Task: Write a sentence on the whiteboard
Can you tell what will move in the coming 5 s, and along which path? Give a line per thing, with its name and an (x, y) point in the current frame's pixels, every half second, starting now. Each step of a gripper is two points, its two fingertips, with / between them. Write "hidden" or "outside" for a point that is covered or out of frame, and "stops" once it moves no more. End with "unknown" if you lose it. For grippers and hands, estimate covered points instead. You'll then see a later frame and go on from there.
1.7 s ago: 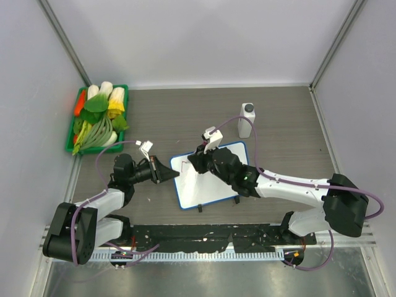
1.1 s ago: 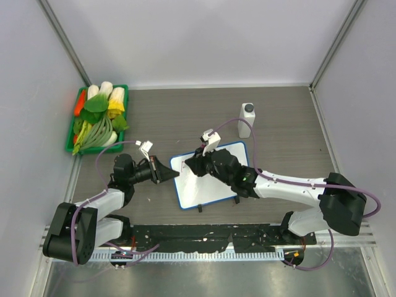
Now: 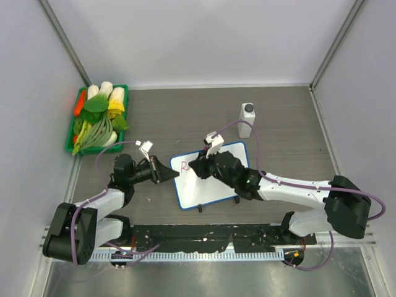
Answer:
white marker with magenta cap: (198, 157) (199, 156) (200, 155) (202, 155) (203, 156) (199, 151) (199, 150) (200, 151) (203, 150) (206, 153) (205, 155)
robot's right gripper: (191, 163)/(193, 161) (194, 157)/(196, 156) (193, 158)/(196, 157) (194, 162)/(196, 161) (195, 162)/(197, 161) (191, 156)/(193, 155) (191, 156)/(193, 155) (192, 156)/(194, 155) (195, 154)/(197, 154) (198, 158)/(201, 157) (197, 159)/(199, 158)

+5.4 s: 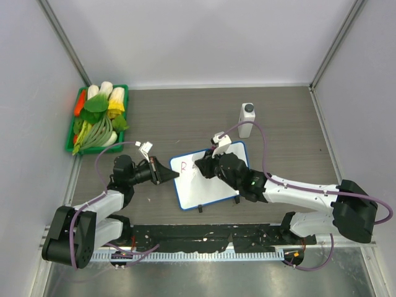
white marker with magenta cap: (204, 156) (205, 158) (204, 158) (208, 155) (208, 156) (209, 154) (207, 153) (207, 156) (210, 156) (213, 155) (215, 155)
robot's right gripper: (197, 161)/(200, 160) (198, 163)/(200, 162) (197, 163)/(199, 162) (201, 160)/(203, 159) (201, 160)/(203, 160) (202, 158)/(205, 157) (199, 157)/(202, 156) (199, 160)/(201, 160) (202, 162)/(204, 161) (206, 159)/(208, 159) (207, 159)/(210, 158)

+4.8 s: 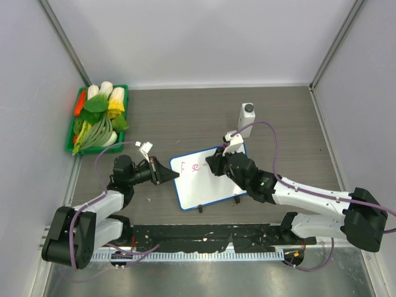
white marker with magenta cap: (215, 154) (214, 157) (219, 153) (227, 149) (227, 153) (231, 148) (230, 152) (227, 154) (222, 152) stops
robot's right gripper: (208, 158)/(210, 158) (207, 161)/(209, 161) (210, 156)/(213, 156) (220, 153)/(222, 153) (218, 158)/(220, 157) (221, 153)/(223, 152) (220, 156)/(222, 155) (218, 158)/(220, 157) (213, 156)/(215, 155) stops

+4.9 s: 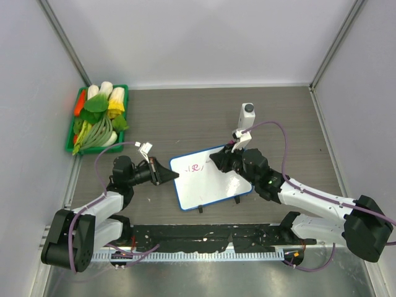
white marker with magenta cap: (220, 151) (221, 153) (221, 154) (222, 151) (224, 145) (224, 146) (225, 148) (226, 150) stops
robot's right gripper: (212, 155)/(214, 154) (214, 157)/(216, 156) (212, 159)/(214, 158) (214, 154)/(217, 153) (215, 149)/(217, 148) (215, 150)/(217, 149) (218, 156)/(220, 156) stops

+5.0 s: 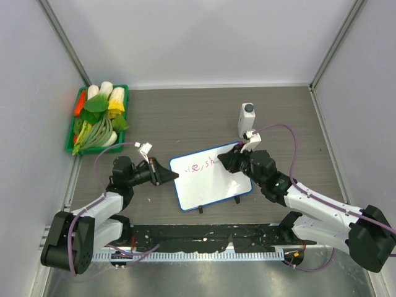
robot's right gripper: (220, 156)/(222, 155) (221, 157)/(223, 157) (220, 150)/(222, 149) (221, 152)/(223, 151) (221, 153)/(223, 152) (222, 156)/(224, 156) (222, 153)/(224, 153) (220, 150)/(223, 149) (223, 148)/(225, 147) (223, 151)/(225, 151) (223, 152)/(225, 152)

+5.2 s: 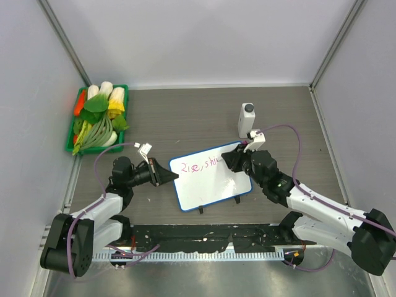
white marker with magenta cap: (233, 151) (233, 153) (233, 151) (234, 149) (237, 152) (237, 152) (237, 151) (238, 150) (239, 147) (237, 148) (239, 152)

